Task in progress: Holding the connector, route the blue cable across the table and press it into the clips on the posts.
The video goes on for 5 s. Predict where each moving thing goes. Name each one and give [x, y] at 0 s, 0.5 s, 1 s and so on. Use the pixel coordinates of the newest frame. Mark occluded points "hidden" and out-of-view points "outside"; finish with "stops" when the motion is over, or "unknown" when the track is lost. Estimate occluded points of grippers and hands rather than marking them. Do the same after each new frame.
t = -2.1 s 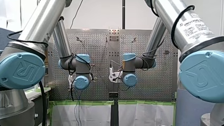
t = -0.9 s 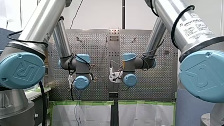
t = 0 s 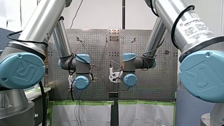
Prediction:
blue cable with connector: [78, 104] [78, 104] [78, 104] [78, 104] [78, 104] [78, 104] [77, 104] [76, 101] [76, 98] [75, 95] [73, 91]
robot's left gripper: [91, 76] [91, 76] [91, 76] [91, 76] [91, 76] [91, 79] [92, 81] [93, 76] [90, 66] [84, 60] [80, 51]
robot's right gripper: [120, 75] [120, 75] [120, 75] [120, 75] [120, 75] [121, 76] [122, 80] [119, 78] [112, 66] [108, 62] [104, 57]

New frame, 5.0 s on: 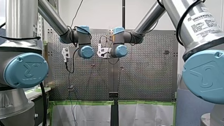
blue cable with connector: [73, 91] [72, 86] [71, 84] [70, 82] [70, 81] [70, 82] [70, 82] [70, 82] [70, 83] stops
robot's left gripper: [80, 51] [78, 41] [75, 43] [74, 40] [71, 38] [70, 37] [69, 40] [70, 39] [71, 39] [71, 40] [73, 39]
robot's right gripper: [104, 57] [102, 52] [99, 46] [97, 40] [95, 37] [91, 34] [88, 36] [88, 40] [87, 39] [89, 40] [90, 39]

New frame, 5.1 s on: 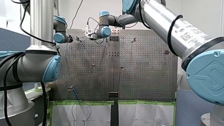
robot's left gripper: [72, 39] [72, 41] [71, 41] [71, 41] [72, 43] [74, 42] [79, 33] [84, 37] [86, 37] stops
robot's right gripper: [91, 39] [94, 39] [94, 41] [94, 40] [94, 39] [95, 39] [95, 39] [97, 39] stops

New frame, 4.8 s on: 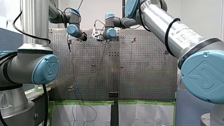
blue cable with connector: [76, 83] [76, 83] [76, 84] [75, 84] [75, 84] [75, 85] [77, 87] [81, 90] [84, 92] stops
robot's left gripper: [87, 38] [88, 38] [88, 40] [87, 40] [86, 40] [86, 42] [85, 49] [84, 55] [84, 62] [86, 67] [87, 67]
robot's right gripper: [98, 40] [98, 40] [98, 40] [98, 40] [98, 40] [97, 41] [97, 48] [99, 56] [99, 62] [101, 66] [100, 65]

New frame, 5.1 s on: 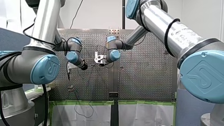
robot's left gripper: [87, 68] [89, 66] [89, 67] [88, 63] [86, 62] [84, 64] [82, 67] [84, 66] [88, 69] [89, 66] [94, 66]
robot's right gripper: [100, 65] [102, 65] [104, 67] [105, 64] [105, 63] [105, 63] [106, 68] [107, 68] [108, 68] [109, 68] [110, 67]

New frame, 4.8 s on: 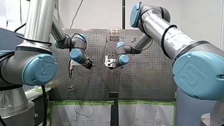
blue cable with connector: [85, 91] [85, 91] [85, 91] [85, 90] [85, 90] [85, 90] [85, 90] [85, 90] [86, 90] [86, 88] [87, 85]
robot's left gripper: [92, 66] [99, 65] [101, 67] [100, 65] [100, 67] [101, 65] [101, 69] [100, 69] [100, 69] [101, 65] [101, 60]
robot's right gripper: [110, 68] [110, 67] [110, 67] [110, 67] [110, 67] [110, 67] [110, 67] [110, 67] [110, 66] [113, 60] [116, 56]

